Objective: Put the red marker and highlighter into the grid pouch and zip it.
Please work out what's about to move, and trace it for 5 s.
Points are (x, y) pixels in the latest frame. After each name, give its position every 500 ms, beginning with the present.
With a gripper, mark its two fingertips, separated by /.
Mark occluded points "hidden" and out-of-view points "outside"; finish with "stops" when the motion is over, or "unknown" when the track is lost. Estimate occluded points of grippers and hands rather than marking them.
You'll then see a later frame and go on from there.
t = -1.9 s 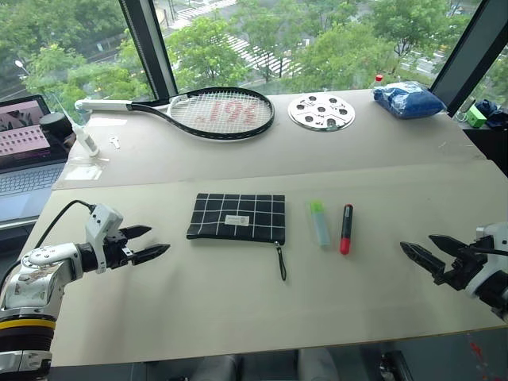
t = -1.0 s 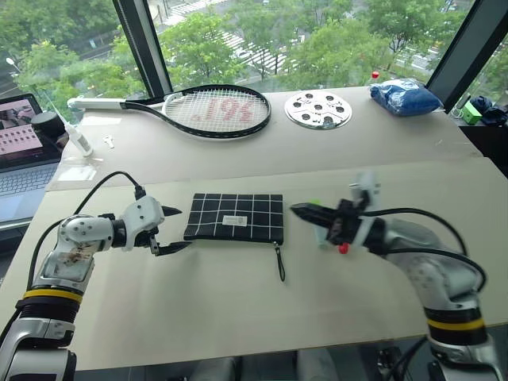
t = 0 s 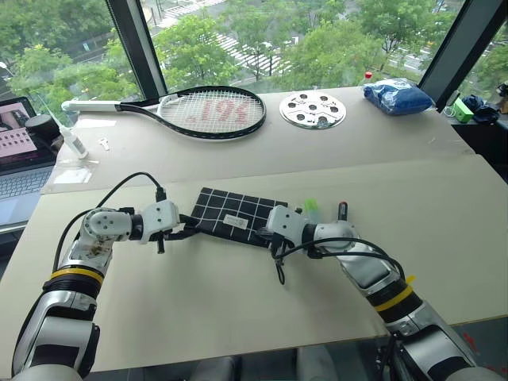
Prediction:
black grid pouch: (237, 218) (236, 219) (235, 214) (238, 195) (239, 194) (240, 193) (239, 193) (248, 182) (248, 175) (244, 170) (250, 175)
red and black marker: (341, 227) (340, 227) (339, 226) (339, 226) (339, 226) (339, 226) (336, 224) hidden (332, 222) (330, 222) hidden
green-capped highlighter: (314, 221) (314, 221) (313, 221) (313, 221) (313, 221) hidden (308, 219) (305, 219) hidden hidden (301, 217)
left gripper: (201, 229)/(199, 221) (199, 232)/(197, 227) (200, 231)/(198, 228) (202, 220)/(201, 217) (205, 218)/(203, 215) (207, 217)/(206, 214) (210, 221)/(209, 217) (220, 209)/(219, 206) (224, 208)/(222, 205) (224, 211)/(222, 207) (228, 208)/(226, 205)
right gripper: (256, 233)/(262, 229) (264, 204)/(274, 195) (275, 189)/(292, 175) (277, 221)/(292, 203) (273, 219)/(291, 206) (264, 212)/(268, 209) (239, 209)/(242, 206) (239, 196)/(242, 192) (232, 194)/(235, 191) (227, 193)/(230, 190) (240, 188)/(244, 185)

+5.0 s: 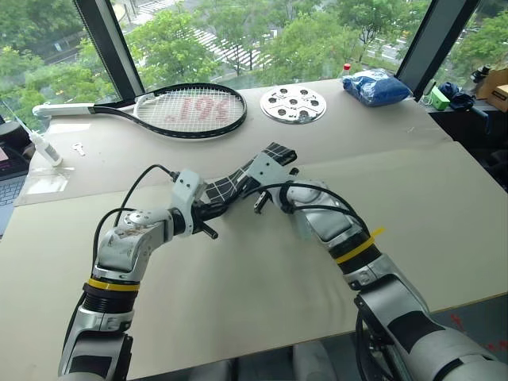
black grid pouch: (250, 175) (254, 180) (250, 180) (250, 182) (256, 183) (263, 187) (263, 192) (262, 193) (262, 192) stops
red and black marker: hidden (330, 221) (328, 221) (328, 221) (332, 222) (333, 222) (323, 221) (319, 220) (322, 214) (329, 200) (336, 186)
right gripper: (240, 188)/(244, 185) (228, 209)/(231, 205) (225, 208)/(228, 204) (227, 210)/(233, 201) (286, 202)/(298, 192) (337, 220)/(349, 206) (332, 206)/(344, 192) (318, 208)/(328, 193) (316, 212)/(322, 198) (325, 202)/(331, 189) (334, 193)/(340, 181)

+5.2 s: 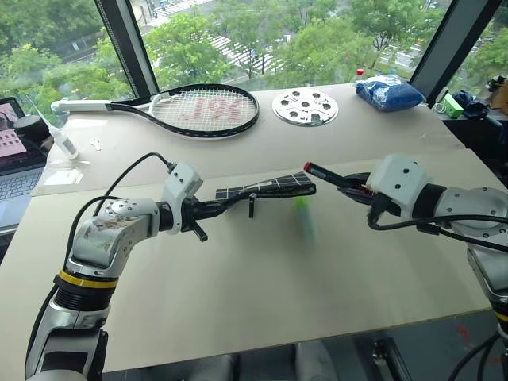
black grid pouch: (266, 189) (262, 187) (261, 192) (255, 190) (249, 186) (250, 190) (253, 189) (254, 187) (264, 179) (271, 196) (269, 196)
red and black marker: (339, 180) (319, 199) (311, 203) (294, 199) (272, 190) (266, 190) hidden hidden hidden hidden hidden
left gripper: (229, 207)/(227, 204) (224, 205)/(222, 202) (226, 209)/(224, 206) (228, 212)/(227, 209) (230, 213)/(229, 210) (231, 216)/(230, 213) (232, 217)/(231, 214) (233, 217)/(232, 214) (237, 211)/(236, 208) (234, 207)/(233, 204) (234, 208)/(232, 205)
right gripper: (337, 189)/(344, 177) (321, 206)/(326, 195) (315, 208)/(317, 200) (295, 202)/(297, 196) (271, 194)/(273, 187) (263, 197)/(268, 189) (262, 198)/(270, 186) (261, 195)/(271, 179) (286, 175)/(289, 138) (299, 217)/(318, 198) (293, 227)/(308, 210)

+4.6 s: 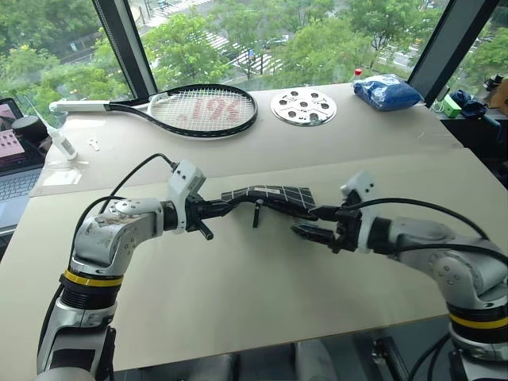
black grid pouch: (269, 201) (269, 195) (269, 189) (270, 188) (270, 187) (274, 190) (273, 190) (265, 191) (256, 190) (253, 188) (259, 189)
green-capped highlighter: (304, 220) (304, 220) (304, 220) (323, 217) (353, 213) (331, 210) (321, 202) (298, 198) (269, 194) (271, 190) (282, 187)
right gripper: (291, 228)/(308, 211) (293, 227)/(308, 210) (296, 226)/(309, 209) (316, 226)/(326, 211) (352, 224)/(361, 209) (333, 220)/(340, 204) (324, 211)/(331, 196) (301, 207)/(306, 194) (269, 201)/(275, 188) (271, 194)/(275, 172) (287, 187)/(295, 152)

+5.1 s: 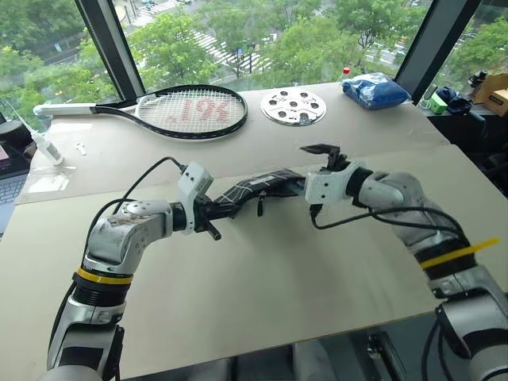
black grid pouch: (261, 189) (268, 193) (271, 194) (271, 194) (270, 193) (270, 193) (270, 193) (270, 193) (269, 194) (268, 191) (266, 190)
green-capped highlighter: (284, 186) (293, 194) (296, 198) (296, 198) (296, 197) (291, 195) (291, 195) (291, 197) (291, 199) (292, 194) hidden
right gripper: (291, 186)/(300, 148) (304, 214)/(316, 181) (307, 224)/(324, 199) (301, 223)/(320, 205) (301, 218)/(312, 209) (296, 209)/(300, 206) (297, 205)/(301, 202) (296, 202)/(299, 199) (292, 199)/(296, 196) (306, 194)/(310, 191) (295, 192)/(298, 189)

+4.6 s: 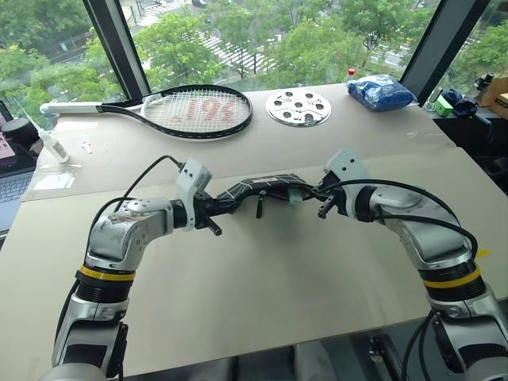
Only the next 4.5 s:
black grid pouch: (268, 190) (265, 190) (263, 190) (265, 184) (270, 194) (274, 196) (273, 195) (276, 196) (286, 205) (289, 219)
left gripper: (240, 206)/(239, 202) (240, 206)/(239, 203) (240, 207)/(239, 204) (240, 207)/(239, 204) (239, 207)/(237, 204) (242, 208)/(241, 205) (243, 208)/(241, 205) (244, 210)/(243, 207) (248, 216)/(246, 212) (250, 227)/(248, 221)
right gripper: (310, 193)/(314, 190) (291, 192)/(295, 189) (273, 192)/(276, 188) (296, 170)/(299, 167) (301, 205)/(321, 190) (253, 224)/(273, 204) (244, 218)/(252, 211) (282, 216)/(285, 213) (337, 217)/(344, 210) (370, 223)/(383, 210)

